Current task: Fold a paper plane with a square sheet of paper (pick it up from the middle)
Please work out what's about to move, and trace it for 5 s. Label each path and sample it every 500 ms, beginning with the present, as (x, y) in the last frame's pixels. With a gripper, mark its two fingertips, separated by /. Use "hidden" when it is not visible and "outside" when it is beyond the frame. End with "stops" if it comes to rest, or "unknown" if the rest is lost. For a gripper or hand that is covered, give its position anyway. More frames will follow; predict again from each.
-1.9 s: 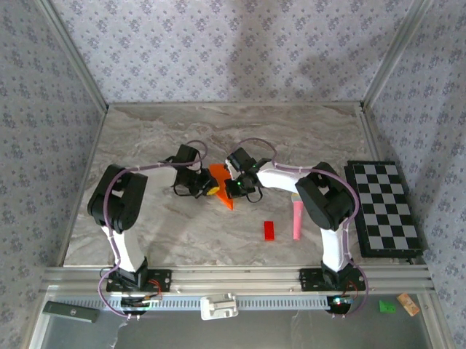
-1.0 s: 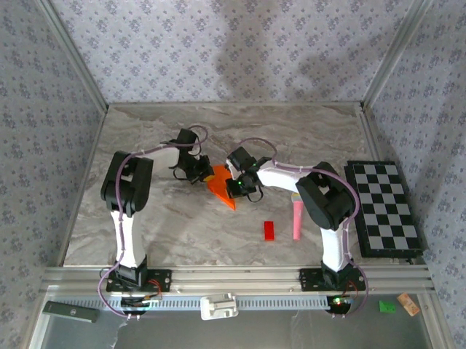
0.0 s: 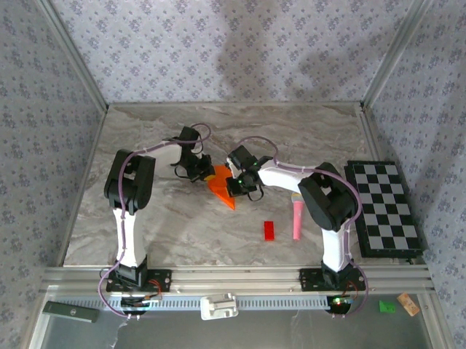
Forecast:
robot's left gripper: (214, 178)/(214, 178) (214, 178)/(214, 178) (214, 177)/(214, 177) (211, 166)/(214, 164) (220, 190)/(221, 190) (221, 191)/(221, 191) stops
robot's right gripper: (231, 192)/(231, 192) (232, 192)/(232, 192) (233, 194)/(233, 194) (233, 193)/(233, 193) (232, 193)/(232, 193) (232, 193)/(232, 193) (232, 193)/(232, 193) (230, 190)/(234, 190) (228, 188)/(229, 188) (225, 199)/(225, 199) (227, 201)/(227, 201)

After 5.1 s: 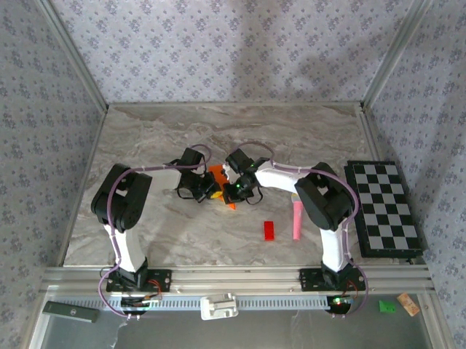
robot's left gripper: (220, 194)/(221, 194) (219, 192)/(220, 191) (218, 189)/(219, 189) (216, 193)/(216, 193) (216, 193)/(216, 193) (216, 193)/(216, 193) (208, 188)/(208, 188) (202, 176)/(202, 176) (213, 186)/(213, 186) stops

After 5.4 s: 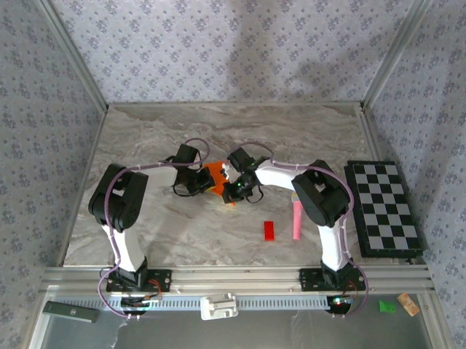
robot's left gripper: (213, 187)/(213, 187) (213, 187)/(213, 187) (213, 187)/(213, 187) (213, 187)/(213, 187) (211, 182)/(214, 179) (199, 183)/(203, 179) (199, 185)/(203, 181) (202, 187)/(206, 183) (206, 186)/(210, 182) (209, 185)/(211, 182) (213, 182)/(214, 181)
robot's right gripper: (226, 202)/(226, 202) (233, 208)/(233, 208) (224, 193)/(224, 193) (233, 204)/(233, 204) (232, 189)/(232, 189) (228, 187)/(229, 187) (219, 184)/(223, 184) (226, 188)/(228, 188) (227, 189)/(229, 189) stops

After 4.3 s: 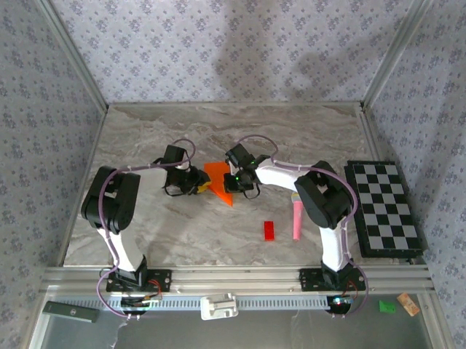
robot's left gripper: (207, 187)/(210, 183) (212, 184)/(213, 182) (213, 180)/(213, 180) (213, 177)/(213, 176) (212, 178)/(212, 178) (211, 180)/(212, 179) (211, 179)/(212, 178) (211, 179)/(212, 177) (192, 169)/(197, 162) (205, 179)/(209, 174) (212, 180)/(216, 176)
robot's right gripper: (228, 189)/(230, 189) (230, 189)/(231, 189) (236, 180)/(244, 178) (224, 190)/(233, 185) (225, 195)/(232, 191) (226, 193)/(229, 190) (226, 192)/(232, 188) (228, 190)/(230, 189) stops

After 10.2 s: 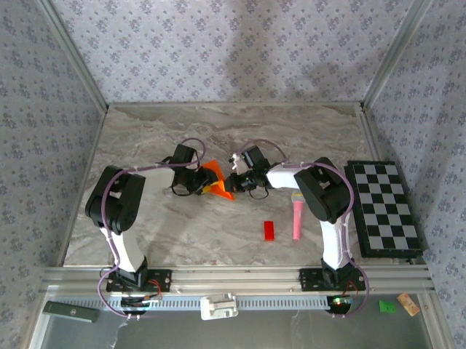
robot's left gripper: (211, 188)/(217, 183) (210, 188)/(217, 182) (210, 189)/(217, 183) (211, 188)/(217, 182) (207, 170)/(211, 167) (218, 178)/(219, 177) stops
robot's right gripper: (224, 188)/(224, 188) (224, 188)/(225, 188) (224, 189)/(226, 189) (226, 190)/(226, 190) (226, 190)/(226, 190) (226, 190)/(226, 190) (226, 190)/(226, 190) (226, 190)/(227, 190) (226, 190)/(227, 190) (226, 190)/(227, 191) (229, 195)/(231, 195)

